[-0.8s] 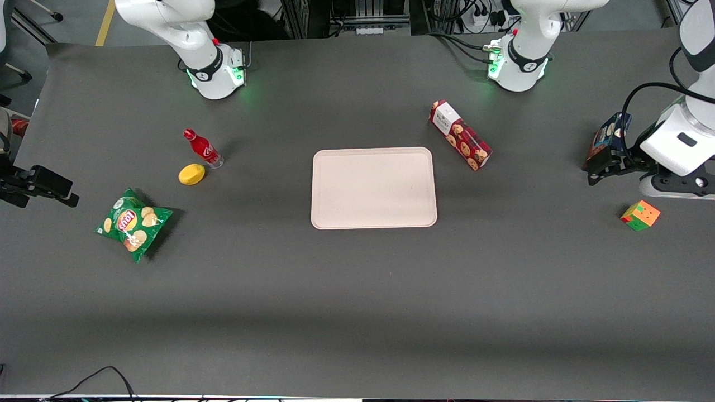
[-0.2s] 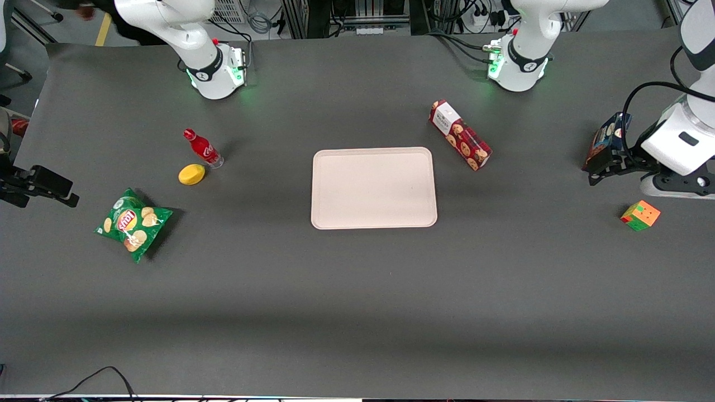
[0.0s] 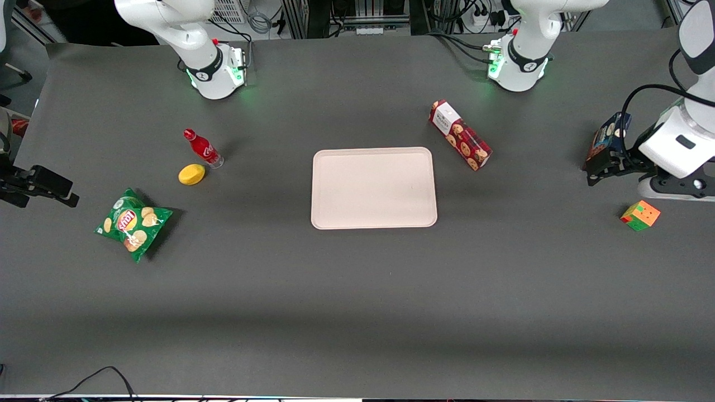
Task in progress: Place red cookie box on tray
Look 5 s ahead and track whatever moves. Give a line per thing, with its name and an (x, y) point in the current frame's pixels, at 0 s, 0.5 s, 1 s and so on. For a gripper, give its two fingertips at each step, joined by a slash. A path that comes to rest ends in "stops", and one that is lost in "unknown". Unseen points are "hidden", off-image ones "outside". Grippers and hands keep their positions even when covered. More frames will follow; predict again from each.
gripper: (591, 182)/(639, 184) (562, 172)/(605, 166) (511, 164)/(543, 145) (496, 137)/(524, 118) (478, 134)/(502, 117) (458, 134)/(481, 118) (453, 141)/(475, 126) (453, 143)/(474, 128) (454, 145)/(474, 130) (444, 144)/(463, 131) (448, 140)/(455, 135)

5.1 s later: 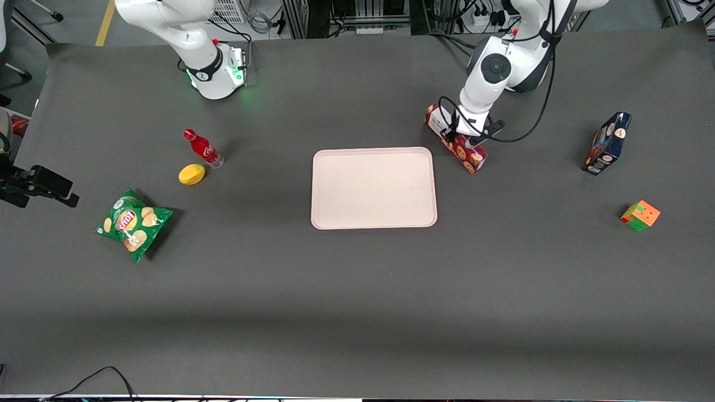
red cookie box: (456, 138) (466, 145) (483, 138) (484, 133) (435, 151) (421, 174) (417, 182) stops
gripper: (448, 140)/(455, 136) (459, 146)/(465, 142) (509, 138)/(518, 134) (474, 130)/(485, 129) (423, 144)/(433, 144) (414, 171)/(422, 171) (412, 180)/(420, 180) (406, 182)/(427, 181) (403, 185)/(432, 183) (421, 179)/(456, 179) (517, 169)/(561, 173)

